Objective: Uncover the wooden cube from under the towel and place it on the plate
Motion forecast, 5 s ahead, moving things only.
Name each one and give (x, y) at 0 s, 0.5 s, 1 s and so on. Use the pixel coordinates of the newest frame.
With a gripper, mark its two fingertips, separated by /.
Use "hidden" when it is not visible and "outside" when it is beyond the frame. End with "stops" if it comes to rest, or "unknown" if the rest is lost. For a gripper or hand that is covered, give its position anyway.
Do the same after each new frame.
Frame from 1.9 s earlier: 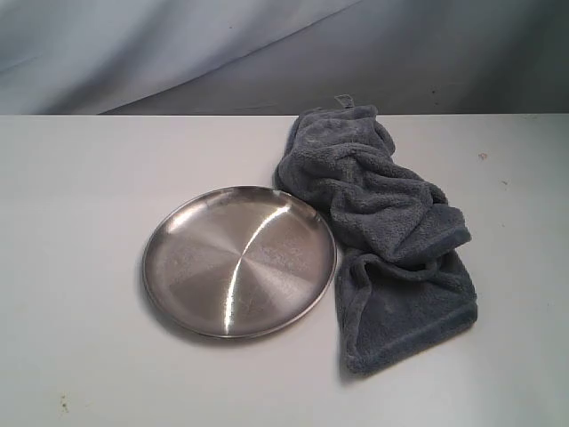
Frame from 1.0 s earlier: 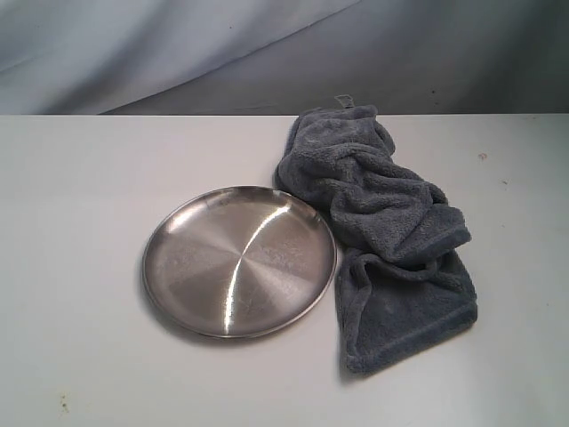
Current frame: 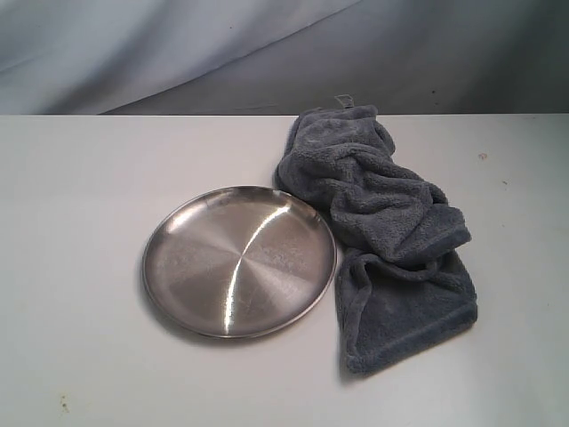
robot's right gripper: outside outside outside (560, 191)/(560, 191) (412, 111)/(412, 111) (310, 148)/(310, 148) (342, 198)/(342, 198) (439, 125)/(439, 125) (345, 108)/(345, 108) (281, 175)/(281, 175) (358, 216)/(358, 216)

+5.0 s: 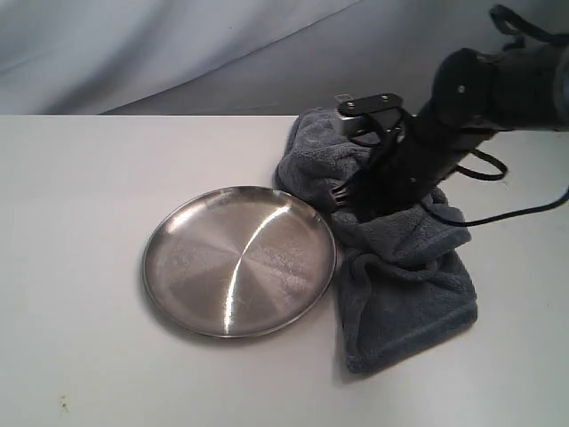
grey towel: (382, 237) (382, 237) (382, 237) (382, 237) (382, 237) (382, 237) (382, 237) (382, 236) (383, 236) (397, 251) (410, 257)
robot's right gripper: (358, 216)/(358, 216) (429, 134)/(429, 134) (337, 116)/(337, 116) (302, 198)/(302, 198) (398, 149)/(398, 149) (374, 124)/(379, 124) (322, 128)/(359, 118) (331, 143)/(349, 136) (347, 129)/(348, 128) (383, 166)/(384, 166) (421, 118)/(423, 118)

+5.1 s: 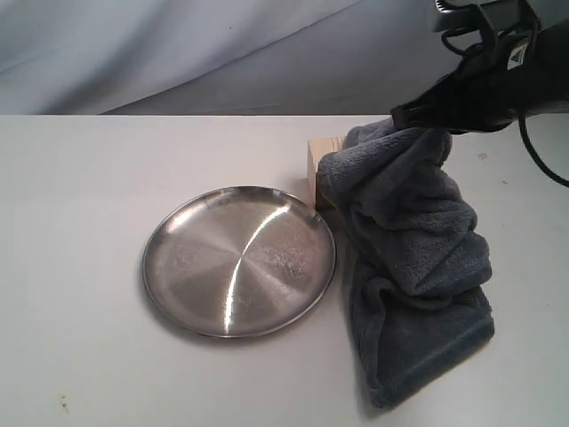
grey towel: (413, 258) (424, 262) (420, 265) stops
robot's right gripper: (430, 115)/(432, 114) (479, 172)/(481, 171) (441, 235)/(443, 234) (414, 159)/(460, 152) (345, 116)/(393, 110) (295, 142)/(361, 136) (293, 150)/(357, 140) (302, 154)/(365, 136) (312, 165)/(373, 149) (307, 181)/(368, 163) (312, 181)/(362, 166)

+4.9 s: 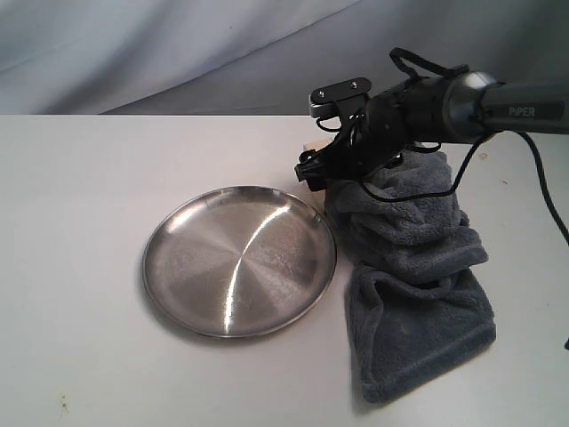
wooden cube: (339, 175) (337, 175) (331, 168) (308, 146) (229, 179) (219, 221) (223, 234) stops
robot's right gripper: (310, 181)/(363, 165) (313, 181)/(360, 166) (315, 171)/(364, 157) (291, 148)/(342, 130) (200, 191)/(252, 160) (197, 234)/(246, 201) (199, 247)/(248, 213) (192, 253)/(255, 210) (176, 216)/(244, 173) (161, 138)/(240, 93) (190, 109)/(237, 76)

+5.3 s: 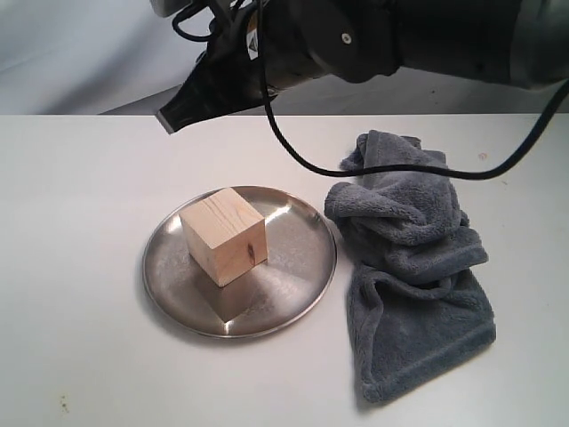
robot's right gripper: (208, 86)/(210, 85) (246, 35)/(246, 35) outside outside outside outside outside outside stops

